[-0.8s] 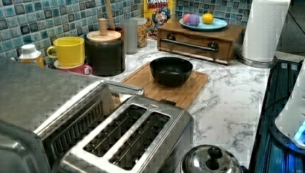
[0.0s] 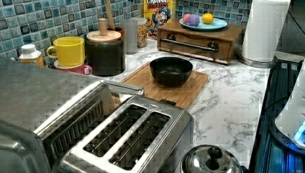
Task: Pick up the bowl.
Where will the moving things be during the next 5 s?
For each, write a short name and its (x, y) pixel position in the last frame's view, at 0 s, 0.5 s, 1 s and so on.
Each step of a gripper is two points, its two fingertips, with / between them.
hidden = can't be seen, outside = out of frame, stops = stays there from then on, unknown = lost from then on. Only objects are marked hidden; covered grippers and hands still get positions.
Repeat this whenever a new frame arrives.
black bowl: (171, 72) (171, 72) (171, 72) (171, 72) (171, 72) (171, 72) (171, 72) (170, 72) (167, 70) (166, 65) (149, 47)
robot gripper: outside outside (171, 30)/(178, 30) (176, 41)/(185, 40) (180, 51)/(190, 49) (181, 57)/(191, 56) (183, 65)/(193, 64) (184, 67)/(190, 66) (184, 64)/(187, 64) (183, 59)/(186, 59) (168, 39)/(171, 39)

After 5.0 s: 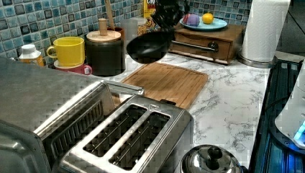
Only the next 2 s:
black bowl: (149, 47) (132, 31) (116, 14) (119, 15) (121, 16)
robot gripper: (168, 39)/(171, 39) (154, 20)/(156, 21) (139, 1)/(142, 2) (142, 3)/(145, 3) (143, 3)/(146, 4)

